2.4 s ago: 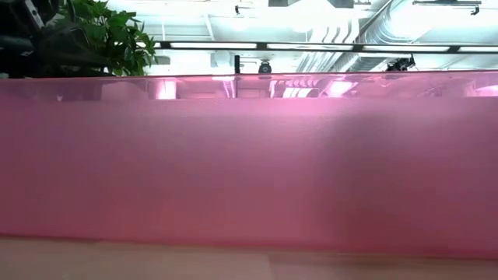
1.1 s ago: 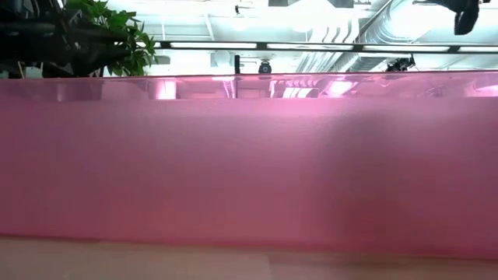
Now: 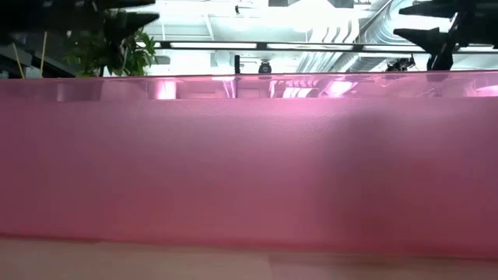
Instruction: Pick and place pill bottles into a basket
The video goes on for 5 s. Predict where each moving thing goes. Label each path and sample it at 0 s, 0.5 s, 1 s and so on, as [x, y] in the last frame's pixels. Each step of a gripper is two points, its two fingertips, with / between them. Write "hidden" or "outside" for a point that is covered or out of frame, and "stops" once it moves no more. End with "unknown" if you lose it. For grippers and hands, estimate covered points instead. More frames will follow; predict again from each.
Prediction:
left gripper: [156, 1]/[160, 16] [172, 20]/[171, 27] [188, 40]/[183, 39] [203, 59]/[195, 51] [210, 69]/[201, 63] [216, 79]/[208, 75] [216, 102]/[207, 99] [215, 129]/[202, 126] [223, 138]/[205, 134] [227, 149]/[206, 145] [226, 158]/[207, 154]
right gripper: [398, 12]/[393, 32] [397, 32]/[393, 51] [395, 53]/[394, 69] [394, 73]/[395, 88] [395, 74]/[395, 89] [396, 74]/[395, 90] [398, 75]/[396, 92] [398, 75]/[396, 93] [398, 79]/[397, 94] [397, 82]/[398, 96] [396, 85]/[400, 96]

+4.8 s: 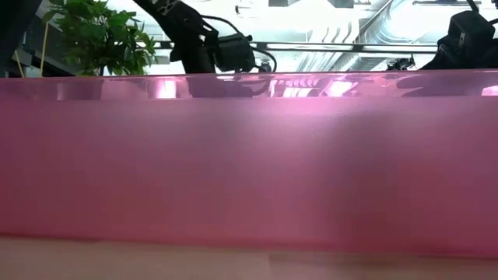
amber pill bottle: hidden hidden hidden hidden hidden hidden [216, 95] [220, 63] [223, 30] [230, 42] [241, 118]
left gripper: [226, 157]/[205, 153] [227, 159]/[209, 156] [226, 161]/[210, 157] [225, 158]/[211, 155] [225, 139]/[210, 137] [224, 120]/[209, 118] [224, 98]/[208, 98] [229, 62]/[206, 68] [233, 26]/[203, 39] [242, 36]/[208, 50] [259, 116]/[224, 120]
right gripper: [396, 85]/[400, 96] [396, 85]/[400, 96] [396, 87]/[403, 98] [396, 89]/[405, 99] [396, 89]/[405, 99] [396, 90]/[406, 100] [396, 90]/[406, 100] [396, 91]/[406, 100] [396, 91]/[406, 100] [397, 92]/[407, 101] [399, 95]/[408, 104]

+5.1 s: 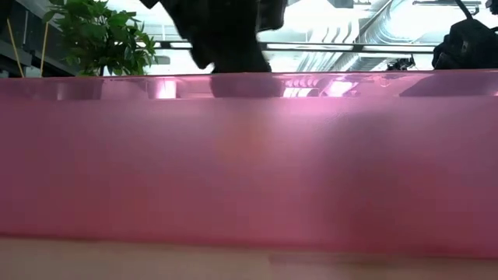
amber pill bottle: [243, 134] [294, 166] [296, 185] [296, 171] [297, 170] [293, 175] [287, 182] [289, 183] [292, 184] stops
left gripper: [262, 132]/[227, 134] [300, 159]/[268, 163] [305, 173]/[272, 176] [307, 157]/[274, 161] [307, 156]/[274, 160] [303, 161]/[271, 164] [299, 167]/[265, 171] [304, 169]/[265, 173] [310, 164]/[263, 169] [300, 121]/[266, 137] [274, 63]/[263, 87]

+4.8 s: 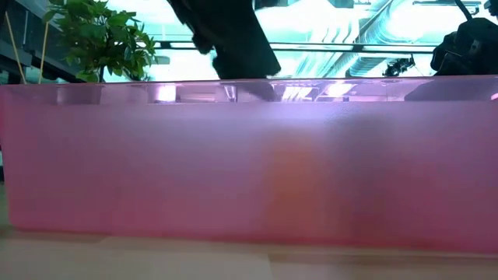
left gripper: [281, 69]/[274, 100] [265, 53]/[248, 68] [255, 43]/[232, 50] outside outside outside [232, 15]/[226, 10] [237, 28]/[231, 40] [238, 45]/[238, 54] [242, 87]/[237, 89] [256, 92]/[236, 103]

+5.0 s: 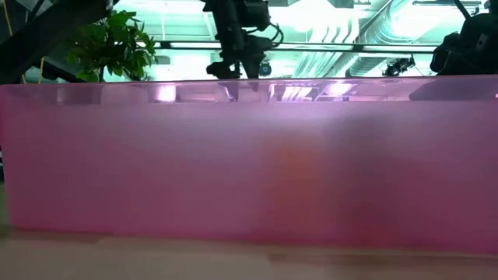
left gripper: [256, 92]/[236, 103] [261, 97]/[234, 105] [267, 123]/[243, 129] [267, 124]/[243, 130] [266, 145]/[247, 149] [262, 156]/[244, 159] [262, 158]/[246, 161] [261, 158]/[248, 161] [260, 158]/[249, 161] stops

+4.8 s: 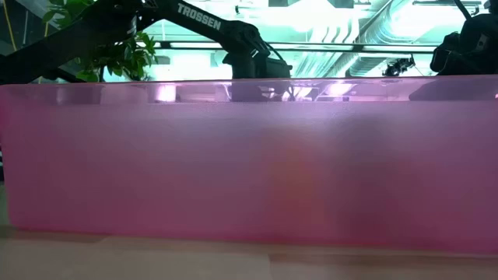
white pill bottle: hidden hidden hidden hidden [232, 76] [231, 37] hidden hidden hidden hidden hidden
left gripper: [259, 158]/[248, 161] [253, 157]/[242, 160] [246, 142]/[236, 145] [240, 118]/[229, 121] [235, 62]/[223, 65] [230, 23]/[219, 30] outside outside outside outside outside

